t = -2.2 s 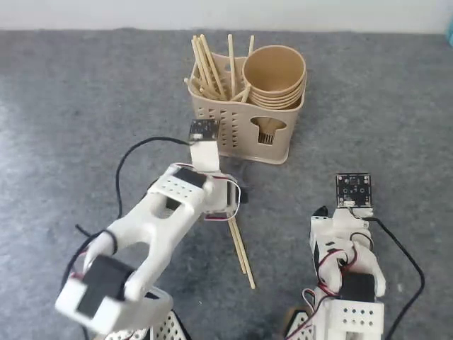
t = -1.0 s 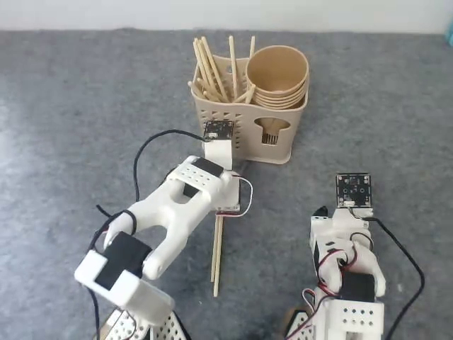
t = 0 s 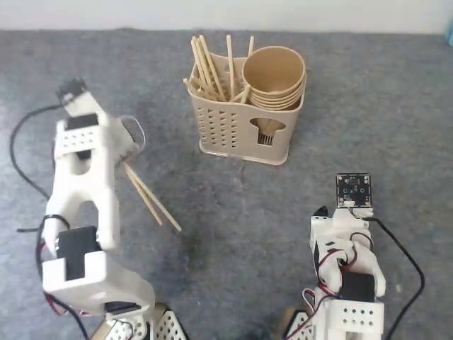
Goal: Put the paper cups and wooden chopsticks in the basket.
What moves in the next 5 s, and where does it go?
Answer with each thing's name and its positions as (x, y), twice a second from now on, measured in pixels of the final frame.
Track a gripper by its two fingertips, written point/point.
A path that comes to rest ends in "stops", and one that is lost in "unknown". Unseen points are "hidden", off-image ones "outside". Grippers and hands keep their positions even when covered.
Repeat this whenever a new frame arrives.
wooden chopstick: (131, 178) (126, 121) (158, 64) (182, 35) (141, 34) (115, 63) (131, 40) (188, 41) (203, 55) (204, 70) (206, 82)
wooden chopstick: (143, 186) (144, 148) (147, 140) stops
left gripper: (116, 157)/(122, 154) (109, 97)/(115, 94) (141, 31)/(149, 28) (163, 0)/(174, 0) (120, 0)/(132, 0) (95, 26)/(107, 23) (107, 9)/(117, 6) (162, 11)/(173, 7) (143, 23)/(170, 14) (103, 34)/(150, 21) (73, 49)/(134, 32)

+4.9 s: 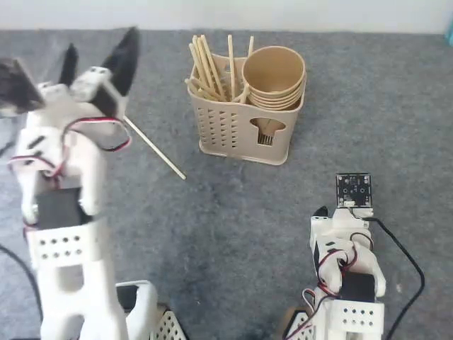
wooden chopstick: (147, 140) (147, 140) (147, 140) (146, 140) (142, 142) (137, 145) (132, 131) (141, 119) (121, 77) (97, 76) (86, 112)
left gripper: (71, 43)/(134, 26) (81, 71)/(131, 55) (91, 99)/(128, 83) (100, 122)/(125, 107) (107, 125)/(122, 115) (113, 127)/(120, 122) (108, 108)/(114, 105) (112, 81)/(119, 76) (83, 25)/(93, 24) (63, 32)/(76, 29) (64, 82)/(79, 78)

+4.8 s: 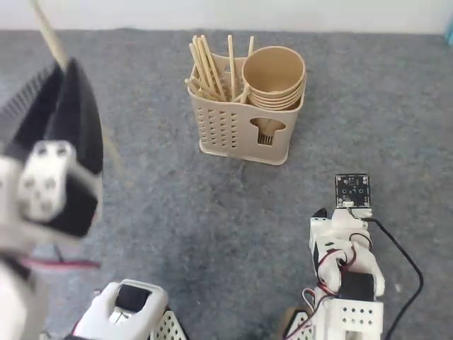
wooden chopstick: (83, 94) (91, 137) (108, 149) (148, 77) (187, 40) (213, 43) (221, 90) (222, 101) stops
left gripper: (58, 63)/(73, 58) (74, 110)/(89, 107) (95, 129)/(110, 126) (126, 58)/(140, 54) (159, 7)/(172, 5) (197, 0)/(207, 0) (182, 2)/(222, 5) (122, 50)/(150, 51) (72, 111)/(79, 110) (93, 163)/(98, 161) (118, 196)/(123, 195)
right gripper: (344, 210)/(325, 208) (344, 210)/(325, 208) (344, 210)/(325, 208) (344, 210)/(325, 208) (344, 210)/(325, 208) (344, 210)/(325, 208) (344, 210)/(325, 208) (343, 212)/(326, 210) (341, 216)/(328, 215) (334, 224)/(326, 225) (328, 227)/(321, 228)

